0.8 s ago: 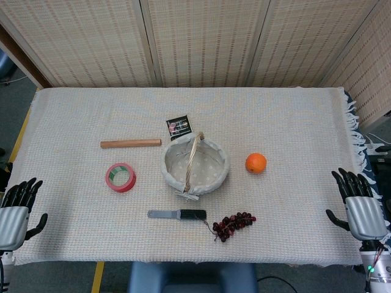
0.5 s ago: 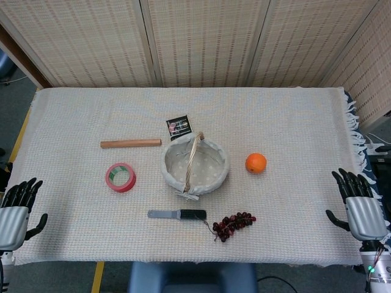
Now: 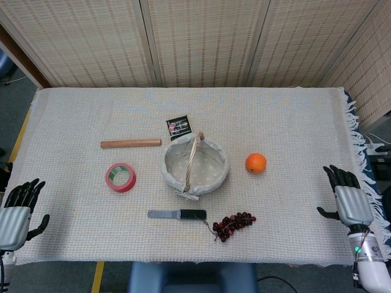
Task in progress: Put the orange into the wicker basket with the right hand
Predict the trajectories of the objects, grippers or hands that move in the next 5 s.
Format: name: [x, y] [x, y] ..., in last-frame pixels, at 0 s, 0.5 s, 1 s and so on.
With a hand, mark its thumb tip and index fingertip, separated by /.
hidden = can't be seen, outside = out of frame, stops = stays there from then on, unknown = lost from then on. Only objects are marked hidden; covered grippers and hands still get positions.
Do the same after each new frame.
orange: [256, 163] [256, 163] [256, 163] [255, 165] [250, 165] [234, 162] [216, 159] [212, 156] [204, 155] [198, 160] [187, 163]
cloth-lined wicker basket: [195, 165] [195, 165] [195, 165] [195, 165] [195, 165] [189, 165] [179, 165] stops
left hand: [48, 215]/[45, 182] [49, 217]/[47, 184] [51, 219]/[50, 186] [54, 221]/[53, 188] [56, 222]/[57, 189] stops
right hand: [318, 208]/[324, 167] [282, 194]/[284, 156] [259, 184]/[260, 149] [253, 180]/[255, 147] [244, 175]/[246, 148] [228, 172]/[229, 148] [210, 170]/[210, 146] [206, 166]/[207, 143] [198, 165]/[198, 142] [192, 171]/[192, 146] [193, 168]/[194, 134]

